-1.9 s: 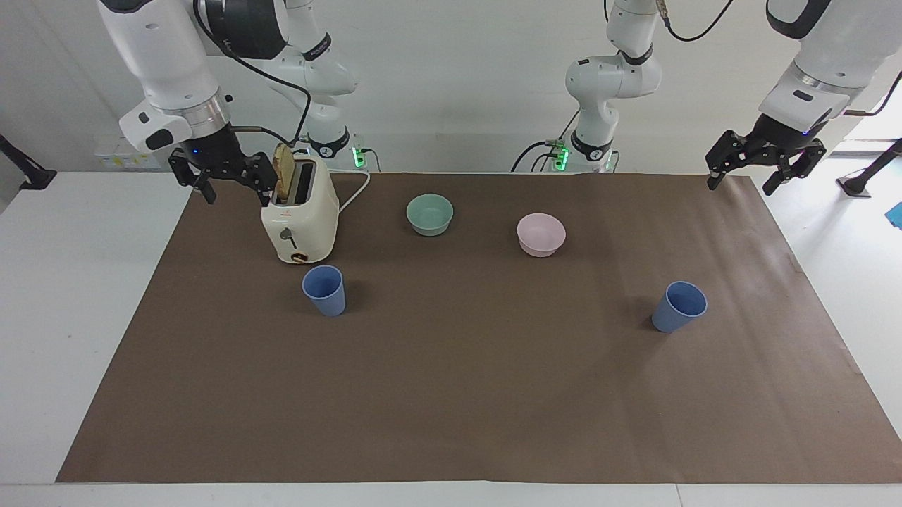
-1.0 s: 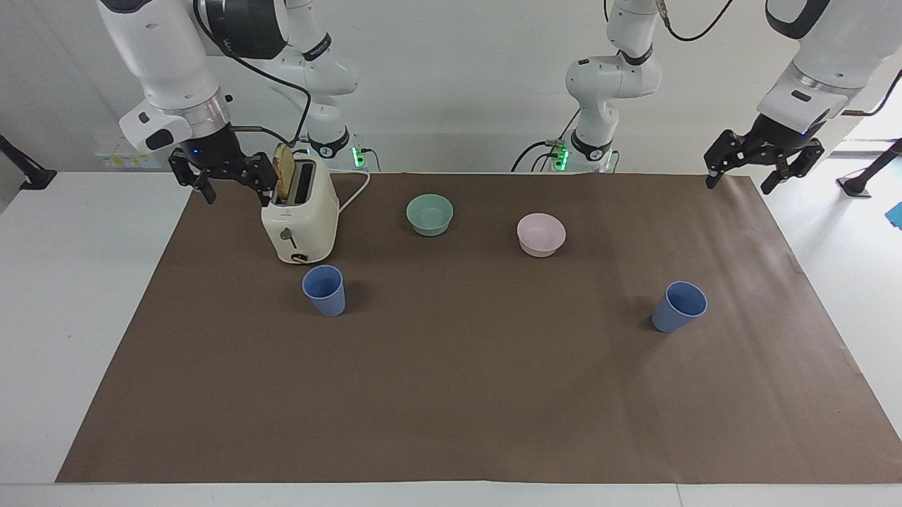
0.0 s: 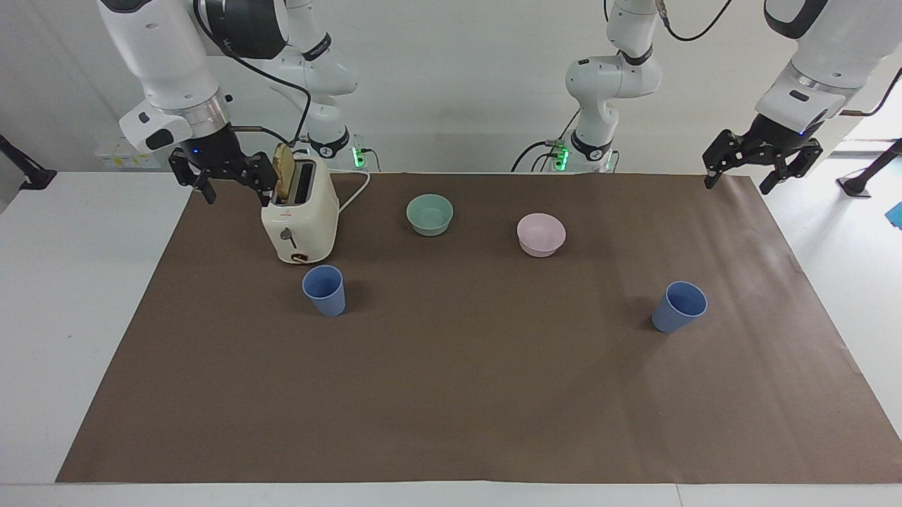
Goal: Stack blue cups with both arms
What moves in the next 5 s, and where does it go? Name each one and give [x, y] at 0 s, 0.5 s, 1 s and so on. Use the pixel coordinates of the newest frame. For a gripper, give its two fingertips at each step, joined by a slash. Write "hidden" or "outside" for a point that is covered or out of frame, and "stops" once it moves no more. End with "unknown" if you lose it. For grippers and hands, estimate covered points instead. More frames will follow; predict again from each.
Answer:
blue cup: [679, 307] [679, 307] [679, 307] [679, 307] [679, 307] [679, 307] [679, 307] [679, 307] [679, 307] [675, 305] [639, 302]
robot's left gripper: [712, 184]/[764, 189] [712, 185]/[764, 189] [716, 187]/[769, 191] [717, 196]/[769, 200] [717, 241]/[767, 245] [712, 277]/[758, 284] [698, 298]/[739, 304] [689, 304]/[719, 309] [685, 306]/[706, 309] [692, 307]/[693, 307] [661, 302]/[663, 302]

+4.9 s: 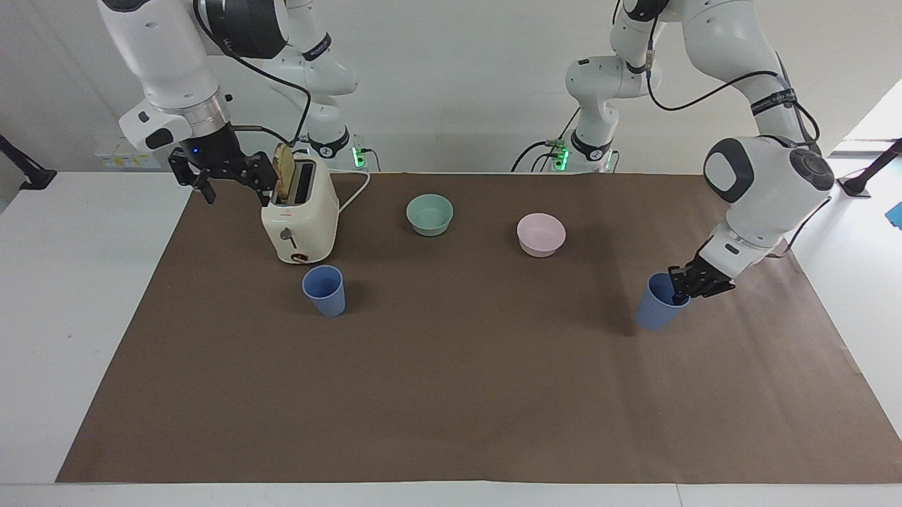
blue cup: [662, 301] [557, 303] [513, 294] [478, 288] stops
blue cup: [324, 290] [324, 290] [324, 290] [324, 290] [324, 290] [324, 290] [324, 290] [324, 290] [324, 290] [331, 291] [343, 288]
robot's left gripper: [679, 303]/[680, 303] [573, 303]/[574, 303] [502, 288]/[504, 288] [486, 286]/[504, 285] [499, 287]/[540, 287] [586, 262]/[631, 264] [671, 234]/[722, 236] [713, 200]/[767, 201] [705, 191]/[757, 194] stops
robot's right gripper: [214, 200]/[264, 203] [214, 200]/[264, 203] [214, 200]/[264, 203] [214, 200]/[264, 203] [212, 201]/[261, 205] [222, 236]/[269, 239] [261, 271]/[304, 271] [278, 282]/[319, 281] [298, 286]/[310, 286] [313, 286]/[315, 286] [330, 276]/[332, 276]

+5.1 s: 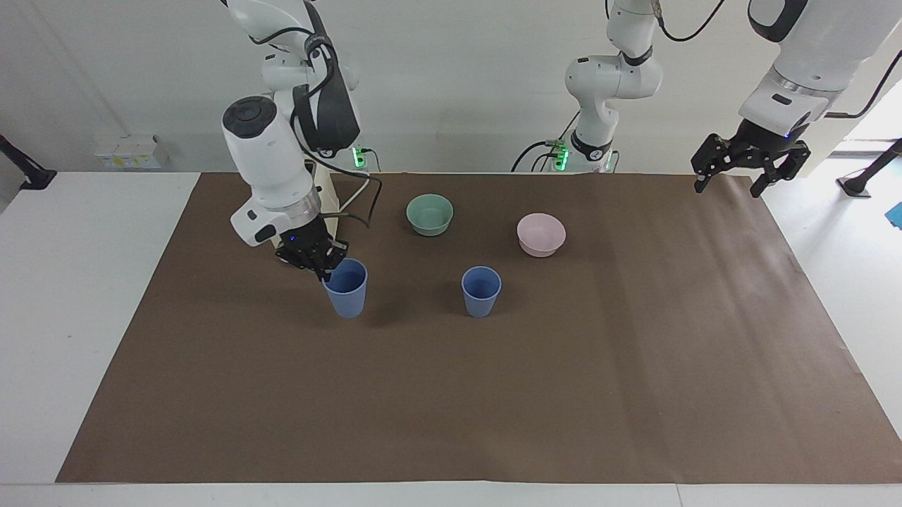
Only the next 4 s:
blue cup: [345, 287] [372, 281] [487, 250] [482, 265] [479, 278] [482, 286] stops
robot's right gripper: [344, 272]/[346, 272] [432, 251]/[435, 251] [465, 247]/[467, 247] [460, 256]/[462, 256] [459, 267]/[462, 267] [439, 269]/[473, 270] [362, 240]/[408, 246] [287, 206]/[336, 213] [240, 190]/[290, 193]

